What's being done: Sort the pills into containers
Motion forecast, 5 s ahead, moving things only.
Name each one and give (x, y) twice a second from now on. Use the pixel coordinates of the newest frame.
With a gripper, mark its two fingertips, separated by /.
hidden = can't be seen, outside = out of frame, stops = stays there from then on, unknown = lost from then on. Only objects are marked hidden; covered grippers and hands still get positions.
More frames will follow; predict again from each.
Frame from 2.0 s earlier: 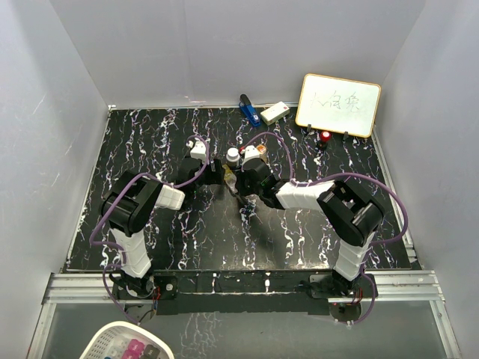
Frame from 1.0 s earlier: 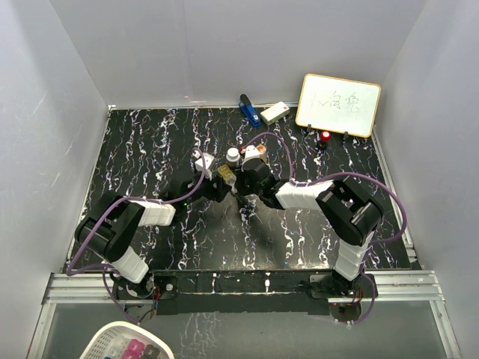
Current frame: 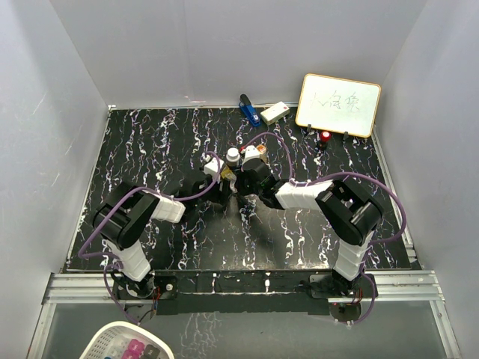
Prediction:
white pill bottle: (233, 158) (233, 158) (233, 158) (233, 158) (233, 158) hidden hidden hidden hidden (236, 160) (233, 178)
white bottle cap: (233, 153) (233, 153) (233, 153) hidden hidden hidden hidden hidden hidden (240, 149) (236, 167)
robot's left gripper: (218, 183)/(231, 190) (215, 176)/(230, 183) (211, 173)/(226, 180) (200, 167)/(218, 173) (195, 170)/(214, 175) (194, 170)/(213, 174) (194, 170)/(213, 174) (195, 170)/(214, 175) (206, 160)/(224, 170) (225, 167)/(235, 186) (231, 174)/(237, 193)
robot's right gripper: (235, 185)/(237, 185) (234, 185)/(236, 185) (234, 187)/(238, 185) (223, 156)/(239, 151) (227, 150)/(243, 145) (226, 157)/(242, 152) (228, 158)/(240, 155) (230, 158)/(242, 154) (233, 137)/(246, 132) (235, 159)/(245, 152) (233, 179)/(241, 172)

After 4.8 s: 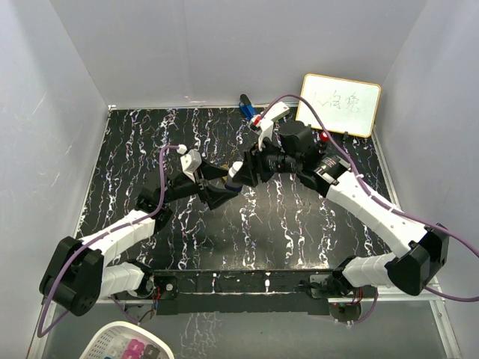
white pill bottle: (234, 179) (230, 177) (228, 175) (226, 173) (225, 173) (225, 172) (225, 172) (227, 173) (235, 178) (232, 194) (236, 185)
white bottle cap: (238, 167) (233, 166) (230, 164) (228, 162) (228, 161) (228, 161) (228, 160) (231, 162) (236, 169) (229, 184) (235, 177)
robot's left gripper: (230, 173)/(237, 192) (233, 178)/(238, 192) (233, 177)/(237, 187) (230, 174)/(235, 183) (231, 172)/(239, 183) (228, 170)/(236, 180) (226, 169)/(235, 179) (231, 171)/(238, 182) (246, 181)/(246, 194) (246, 194)/(242, 210) (245, 184)/(246, 199)
robot's right gripper: (234, 177)/(242, 170) (229, 178)/(237, 170) (226, 175)/(234, 168) (225, 169)/(245, 157) (220, 158)/(237, 151) (217, 164)/(236, 155) (224, 163)/(237, 158) (224, 165)/(235, 160) (229, 173)/(236, 164) (224, 189)/(227, 175) (232, 184)/(242, 163)

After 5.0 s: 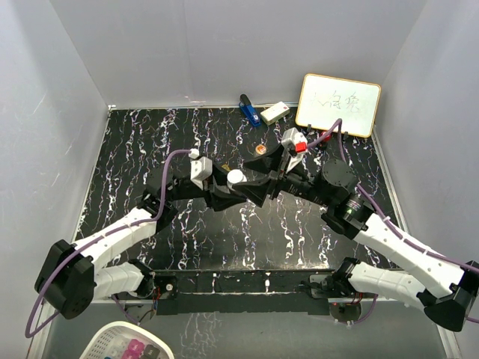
white pill bottle: (236, 185) (230, 172) (229, 171) (229, 170) (228, 170) (235, 181) (234, 199) (231, 206) (230, 211) (229, 217) (228, 218)
white bottle cap: (236, 177) (231, 163) (230, 161) (230, 161) (229, 160) (237, 173) (233, 188) (231, 197) (230, 203) (229, 211) (227, 213)
robot's left gripper: (245, 183)/(246, 197) (234, 168)/(241, 180) (233, 168)/(240, 179) (233, 168)/(241, 179) (233, 168)/(241, 179) (246, 180)/(247, 195) (248, 200)/(241, 215) (245, 208)/(236, 224) (244, 211)/(235, 226) (243, 216)/(232, 232) (241, 219)/(230, 235)
robot's right gripper: (233, 183)/(243, 163) (228, 170)/(247, 157) (225, 166)/(246, 153) (223, 164)/(240, 154) (223, 163)/(234, 156) (231, 175)/(240, 165) (229, 193)/(234, 180) (227, 202)/(229, 187) (224, 206)/(225, 191) (226, 216)/(225, 200) (225, 219)/(223, 203)

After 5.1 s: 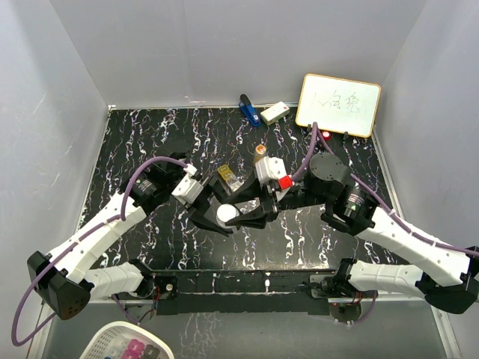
white pill bottle: (228, 218) (235, 215) (239, 188) (224, 178) (215, 177) (220, 180) (211, 168) (209, 176) (211, 182) (214, 184) (215, 186)
white bottle cap: (227, 213) (252, 213) stops
robot's left gripper: (241, 219)/(230, 235) (245, 214)/(236, 230) (241, 185)/(245, 198) (217, 186)/(227, 194) (215, 183)/(225, 189) (217, 193)/(226, 199) (208, 175)/(215, 181) (207, 189)/(212, 194) (207, 191)/(211, 197) (210, 194)/(215, 200) (212, 196)/(216, 202)
robot's right gripper: (224, 219)/(222, 203) (236, 186)/(236, 183) (247, 153)/(250, 151) (266, 174)/(276, 172) (256, 206)/(267, 204) (252, 200)/(263, 198) (253, 174)/(263, 171) (227, 165)/(230, 162) (223, 175)/(224, 172) (218, 175)/(220, 169) (216, 176)/(218, 171)

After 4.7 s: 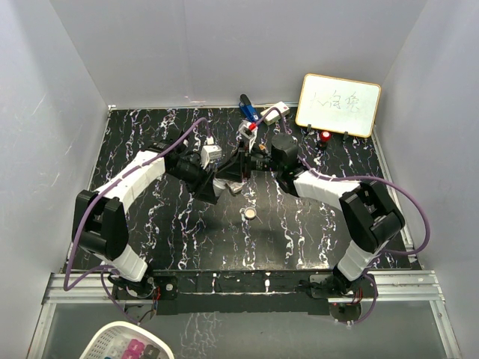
white pill bottle: (216, 186) (215, 185) (214, 183) (213, 177) (211, 173) (211, 172) (206, 171) (202, 173) (207, 181) (212, 184) (215, 185)
robot's left gripper: (212, 196)/(216, 202) (212, 196)/(216, 202) (210, 192)/(216, 198) (209, 185)/(217, 191) (206, 181)/(215, 186) (204, 179)/(213, 184) (202, 181)/(212, 186) (193, 178)/(203, 185) (199, 185)/(206, 193) (204, 186)/(210, 195) (206, 188)/(211, 196)
robot's right gripper: (216, 174)/(218, 169) (216, 177)/(218, 172) (217, 175)/(217, 174) (217, 168)/(218, 167) (217, 165)/(218, 164) (218, 164)/(219, 163) (217, 170)/(219, 166) (225, 161)/(230, 156) (239, 178)/(249, 172) (234, 184)/(244, 178) (228, 178)/(239, 171)

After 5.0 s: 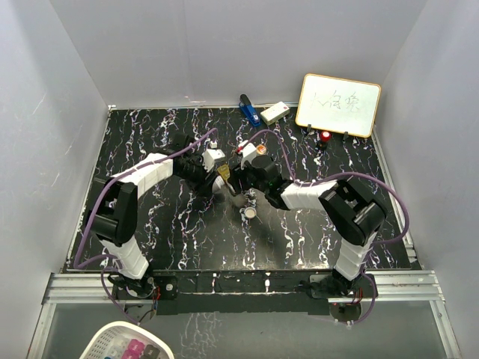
robot's right gripper: (228, 179)/(239, 172) (230, 177)/(236, 173) (232, 176)/(234, 175) (231, 175)/(233, 174) (231, 175)/(233, 174) (228, 178)/(230, 176) (228, 176)/(230, 174) (227, 176)/(230, 174) (230, 175)/(231, 174) (235, 175)/(236, 175) (236, 175)/(237, 175)

